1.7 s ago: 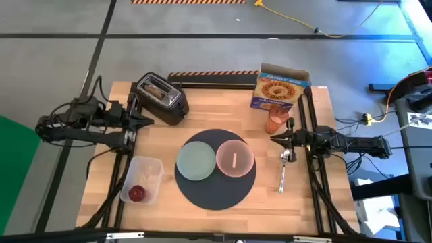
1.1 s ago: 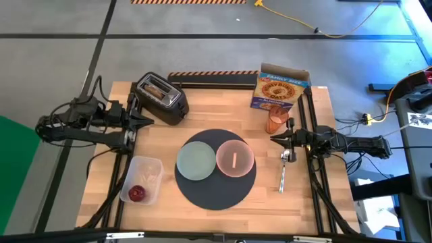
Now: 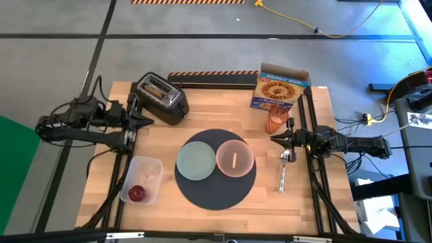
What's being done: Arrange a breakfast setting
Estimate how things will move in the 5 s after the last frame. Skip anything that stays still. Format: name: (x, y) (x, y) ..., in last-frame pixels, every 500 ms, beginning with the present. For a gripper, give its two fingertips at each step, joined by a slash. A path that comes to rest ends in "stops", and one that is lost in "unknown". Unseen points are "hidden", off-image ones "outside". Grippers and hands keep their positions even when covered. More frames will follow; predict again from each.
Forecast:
robot's left gripper: (155, 121)/(155, 121) (155, 121)/(155, 121) (170, 132)/(170, 132) (171, 131)/(171, 131) (172, 138)/(172, 138) (179, 115)/(180, 118) (195, 97)/(197, 105) (217, 76)/(221, 87) (242, 70)/(246, 83) (252, 69)/(255, 82) (254, 72)/(255, 85)
robot's right gripper: (271, 139)/(271, 138) (271, 134)/(271, 133) (271, 136)/(271, 135) (271, 136)/(271, 135) (277, 128)/(277, 125) (284, 111)/(290, 102) (285, 108)/(292, 97) (285, 107)/(293, 98) (284, 111)/(291, 102) (282, 116)/(288, 107) (281, 116)/(287, 106)

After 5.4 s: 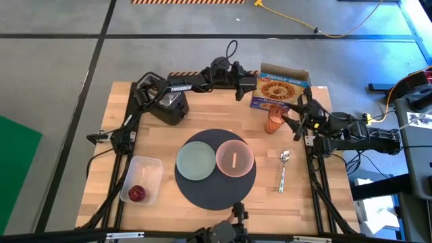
cereal box: (279, 88) (279, 88) (279, 89) (278, 89) (278, 89) (276, 88) (279, 86) (275, 85) (276, 86) (269, 85) (262, 87)
robot's left gripper: (255, 76)/(257, 88) (257, 79)/(259, 91) (257, 77)/(259, 90) (258, 78)/(260, 91) (258, 78)/(260, 91) (256, 78)/(260, 91) (258, 81)/(260, 94) (260, 86)/(260, 99) (259, 89)/(259, 95) (242, 87)/(242, 93) (238, 92)/(238, 98)
robot's right gripper: (281, 116)/(287, 106) (283, 113)/(289, 102) (286, 92)/(297, 81) (289, 86)/(297, 75) (292, 84)/(295, 79) (287, 84)/(287, 84) (287, 81)/(287, 81) (283, 82)/(283, 82) (290, 84)/(290, 84) (284, 95)/(285, 85) (264, 93)/(265, 87)

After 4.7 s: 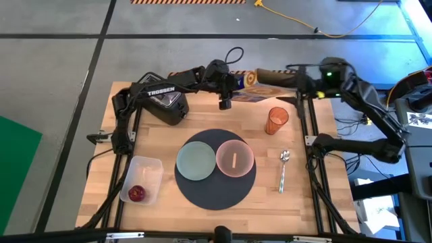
cereal box: (267, 85) (259, 89) (254, 93) (254, 95) (250, 100) (234, 113) (218, 126) (214, 131) (213, 132) (212, 135) (213, 136)
robot's left gripper: (238, 87)/(238, 93) (235, 92)/(235, 98) (227, 93)/(227, 104) (226, 96)/(225, 109) (218, 98)/(217, 107) (198, 101)/(197, 111) (179, 107)/(177, 116) (179, 102)/(176, 111) (183, 103)/(179, 112) (187, 103)/(181, 110) (189, 104)/(183, 111)
robot's right gripper: (277, 98)/(277, 88) (262, 94)/(262, 94) (264, 96)/(264, 96) (271, 97)/(271, 97) (269, 110)/(269, 109) (279, 117)/(276, 101) (289, 110)/(289, 97) (285, 111)/(285, 99) stops

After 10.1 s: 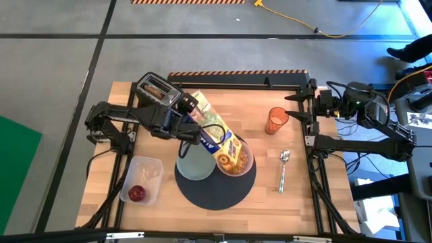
cereal box: (214, 132) (213, 135) (214, 137) (214, 136) (213, 135) (214, 135) (215, 135) (215, 135) (214, 136) (217, 136) (229, 132)
robot's left gripper: (188, 103)/(183, 109) (188, 105)/(182, 112) (188, 107)/(182, 114) (186, 106)/(181, 114) (186, 108)/(182, 115) (186, 107)/(182, 115) (186, 107)/(182, 116) (186, 109)/(182, 117) (186, 110)/(181, 118) (185, 115)/(182, 123) (192, 123)/(190, 132)
robot's right gripper: (284, 111)/(284, 99) (284, 112)/(284, 100) (262, 126)/(261, 115) (253, 145)/(253, 134) (239, 152)/(241, 141) (242, 147)/(244, 137) (245, 157)/(246, 147) (241, 152)/(244, 142) (238, 147)/(239, 145) (239, 144)/(239, 144) (251, 130)/(251, 130)

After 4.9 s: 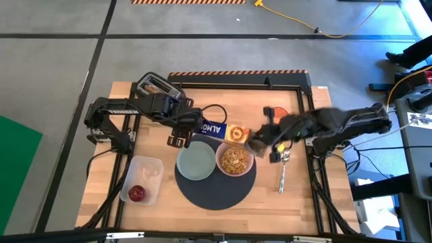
cereal box: (225, 134) (241, 128) (256, 122) (256, 100) (256, 85) (258, 78) (259, 72) (258, 77) (258, 79) (263, 75) (269, 73)
robot's left gripper: (188, 121)/(186, 131) (208, 117)/(206, 126) (227, 122)/(225, 131) (233, 110)/(232, 118) (231, 99)/(232, 106) (230, 86)/(231, 94) (232, 87)/(233, 94) (235, 90)/(234, 97) (237, 96)/(235, 103) (237, 90)/(238, 99) (234, 80)/(236, 93)
robot's right gripper: (249, 136)/(249, 136) (250, 118)/(250, 118) (254, 112)/(254, 111) (255, 93)/(258, 78) (277, 89)/(281, 74) (285, 90)/(291, 76) (311, 79)/(318, 64) (279, 101)/(284, 85) (273, 99)/(277, 82) (272, 84)/(275, 76) (281, 80)/(284, 73)

